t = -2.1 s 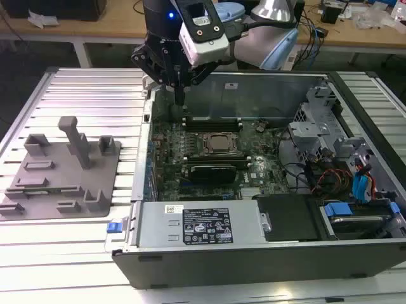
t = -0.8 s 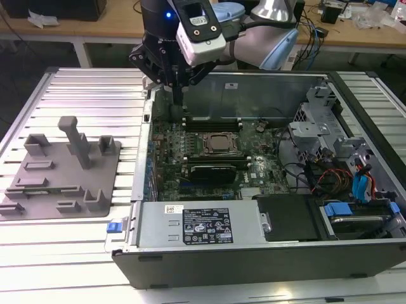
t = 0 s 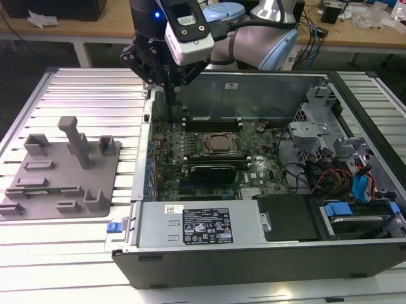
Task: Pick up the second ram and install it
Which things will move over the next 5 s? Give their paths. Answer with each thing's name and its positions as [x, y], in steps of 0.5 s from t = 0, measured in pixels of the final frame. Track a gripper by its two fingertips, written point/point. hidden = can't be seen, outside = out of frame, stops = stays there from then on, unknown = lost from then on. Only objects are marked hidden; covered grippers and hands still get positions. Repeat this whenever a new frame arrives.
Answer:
gripper: [169, 113]/[169, 113] [164, 114]/[164, 114] [160, 114]/[160, 114] [153, 114]/[153, 114] [139, 114]/[139, 114] [132, 115]/[132, 115] [127, 115]/[127, 115] [118, 115]/[118, 115] [109, 116]/[109, 116] [99, 116]/[99, 116] [92, 117]/[92, 117]

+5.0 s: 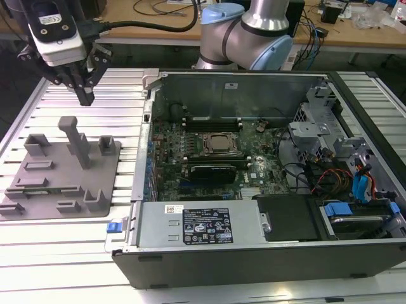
gripper: [92, 117]/[92, 117] [82, 117]/[82, 117] [76, 118]/[76, 118] [74, 121]/[74, 121] [72, 125]/[72, 125] [67, 128]/[67, 128] [59, 131]/[59, 131] [51, 134]/[51, 134] [47, 141]/[47, 141] [44, 150]/[44, 150] [39, 155]/[39, 155]

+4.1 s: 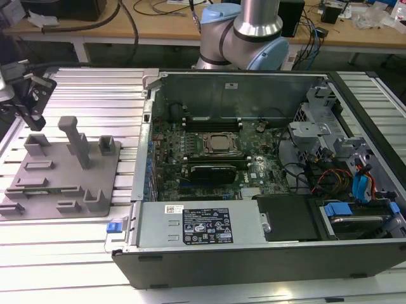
gripper: [46, 142]/[46, 142] [43, 151]/[43, 151] [39, 156]/[39, 156] [37, 158]/[37, 158] [37, 158]/[37, 158] [37, 158]/[37, 158] [36, 158]/[36, 158] [35, 158]/[35, 158] stops

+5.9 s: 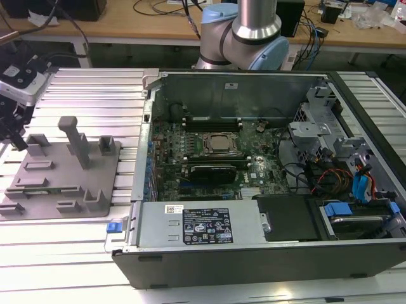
gripper: [31, 159]/[31, 159] [30, 159]/[30, 159] [30, 159]/[30, 159] [29, 160]/[29, 160] [29, 160]/[29, 160] [30, 163]/[30, 163] [32, 166]/[32, 166] [33, 169]/[33, 169] [34, 170]/[34, 170] stops

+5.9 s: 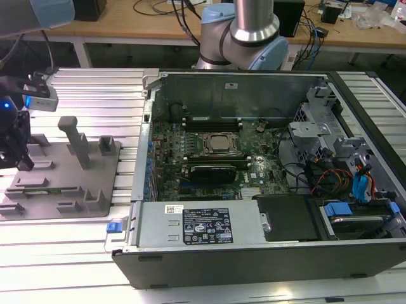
gripper: [36, 178]/[36, 178] [37, 181]/[37, 181] [37, 184]/[37, 184] [38, 188]/[38, 188] [39, 189]/[39, 189] [42, 188]/[40, 196] [45, 192]/[43, 200] stops

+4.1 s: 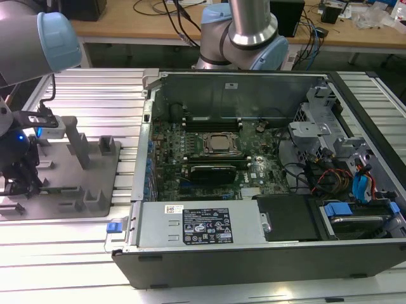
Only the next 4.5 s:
green RAM stick: [43, 191] [43, 191] [43, 191] [43, 191] [43, 191] [42, 190] [42, 189] [41, 188] [40, 186] [38, 184]
gripper: [44, 195]/[43, 199] [44, 194]/[43, 198] [44, 195]/[43, 197] [44, 196]/[44, 196] [43, 195]/[43, 195] [43, 195]/[43, 195] [43, 195]/[43, 195] [43, 195]/[43, 195] [40, 192]/[40, 192] [38, 189]/[38, 189]

